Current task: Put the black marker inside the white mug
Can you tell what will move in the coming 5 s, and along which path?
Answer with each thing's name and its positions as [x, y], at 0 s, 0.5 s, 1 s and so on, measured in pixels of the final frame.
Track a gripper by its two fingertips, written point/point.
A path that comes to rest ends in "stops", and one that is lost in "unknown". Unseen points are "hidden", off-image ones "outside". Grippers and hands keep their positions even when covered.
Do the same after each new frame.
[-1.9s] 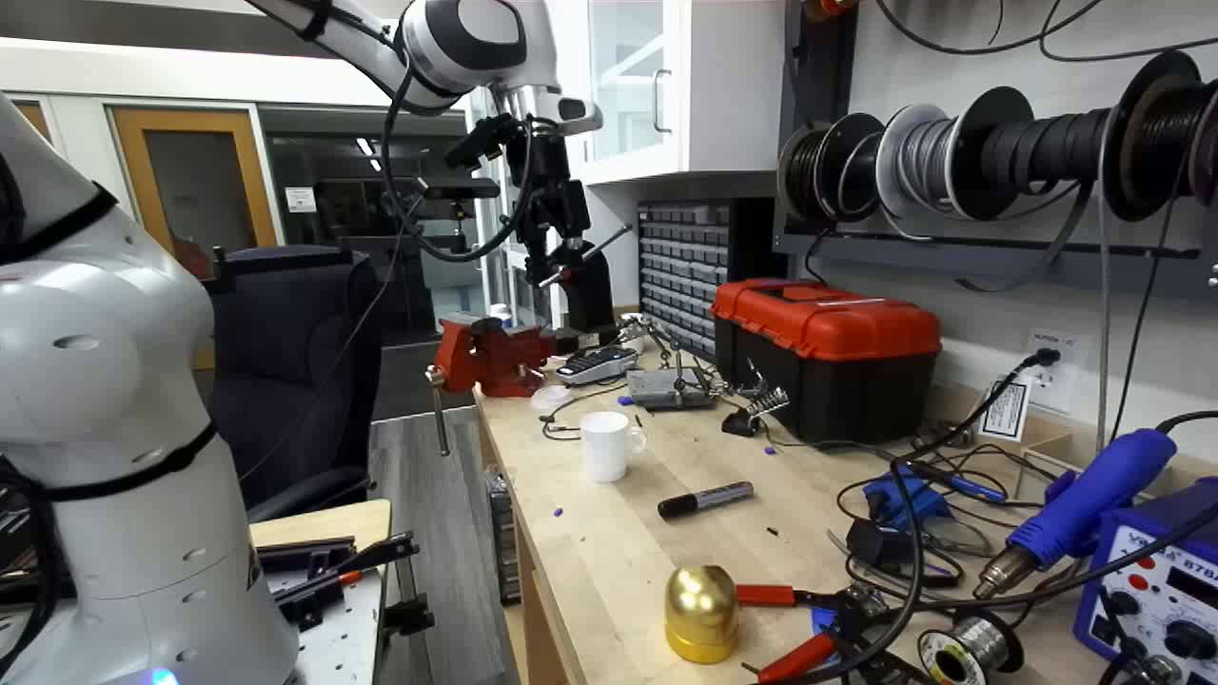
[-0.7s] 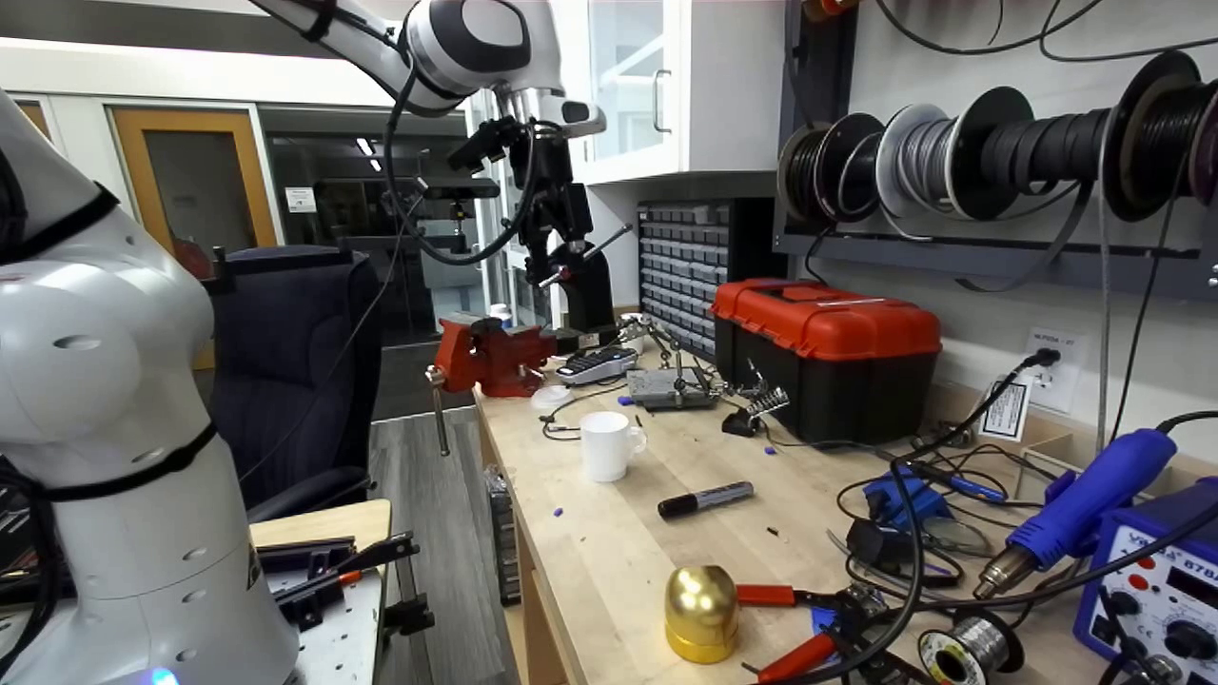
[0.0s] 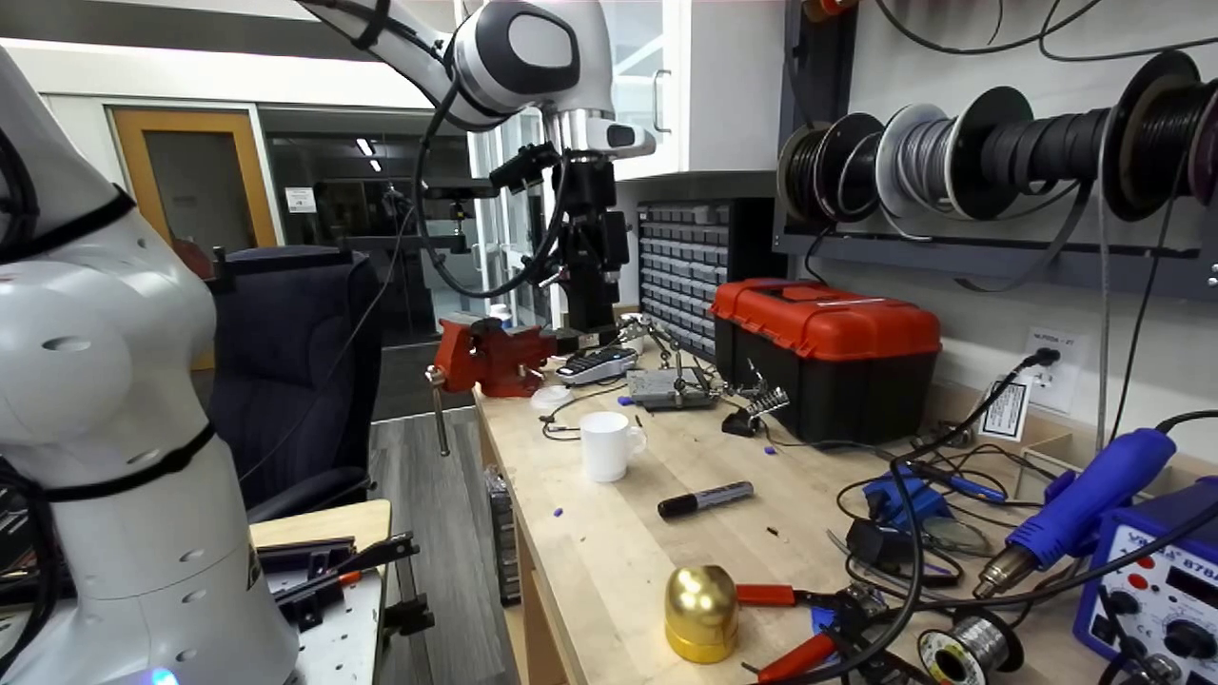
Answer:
gripper: [611, 301]/[582, 298] [645, 334]/[617, 324] [669, 379]/[641, 361] [674, 385]/[646, 367] [686, 401]/[655, 382] [698, 424]/[666, 401] [707, 460]/[675, 432] [698, 491]/[669, 458] [689, 500]/[660, 465] [696, 505]/[663, 471] [705, 515]/[670, 480]

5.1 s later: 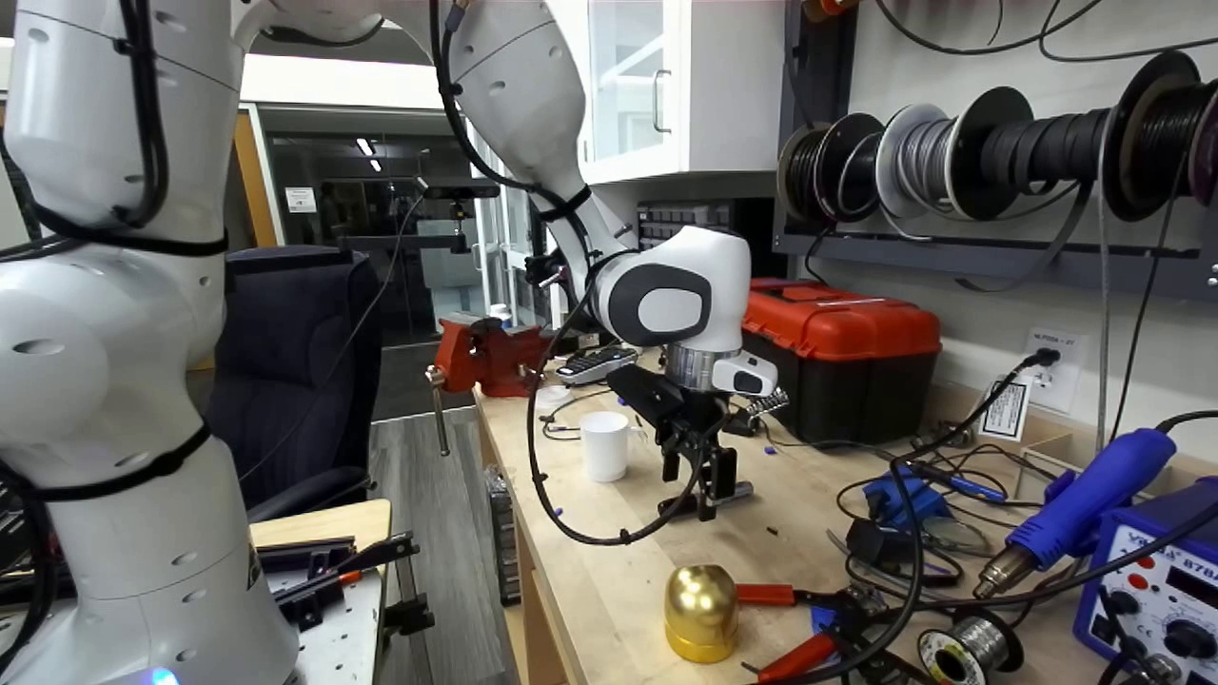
black marker: [706, 499] [706, 499] [703, 492] [697, 471] [678, 433] [658, 395] [612, 384] [598, 385] [590, 387] [593, 394] [599, 399]
gripper: [705, 517]/[671, 482] [703, 519]/[681, 498] [702, 508]/[691, 499] [697, 481]/[687, 473] [690, 434]/[678, 427] [662, 404]/[649, 398] [616, 393]/[601, 386] [580, 393]/[565, 385] [577, 396]/[562, 388] [597, 405]/[582, 398] [604, 408]/[589, 401]

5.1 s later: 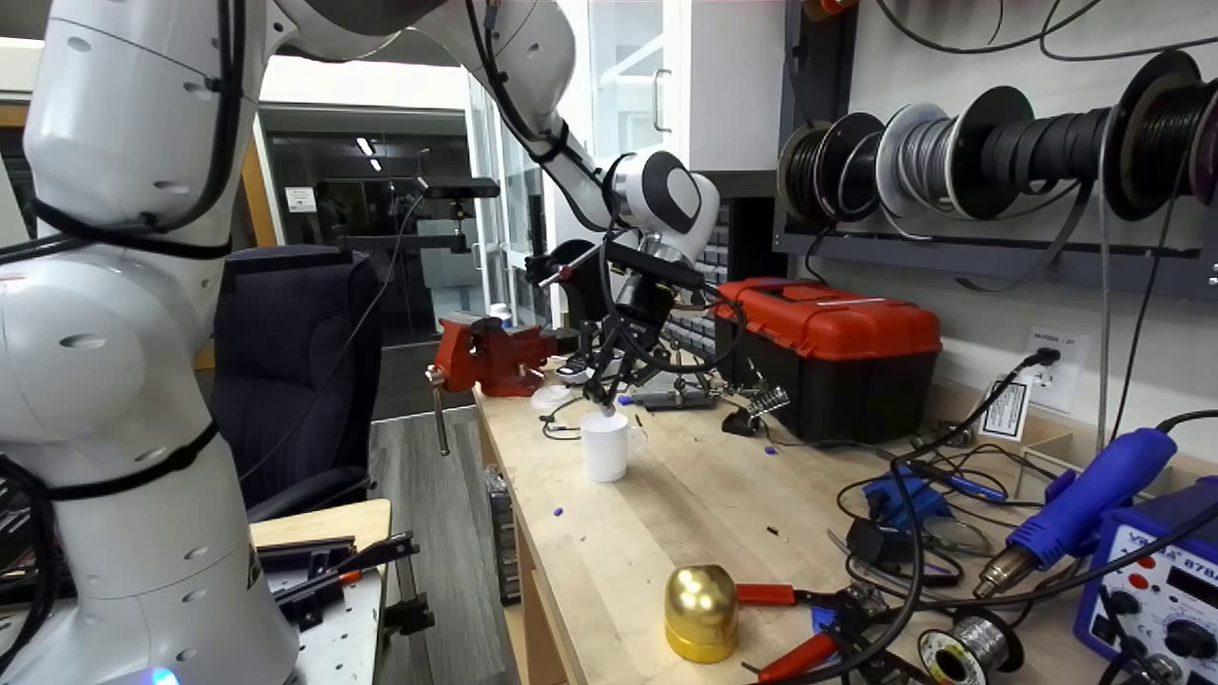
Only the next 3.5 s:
black marker: [599, 400] [598, 400] [596, 417] [597, 429] [599, 434] stops
gripper: [605, 407]/[589, 400] [605, 404]/[590, 397] [597, 416]/[581, 409] [595, 420]/[579, 413] [606, 416]/[580, 405] [628, 409]/[577, 389] [669, 382]/[614, 365] [698, 361]/[643, 350]

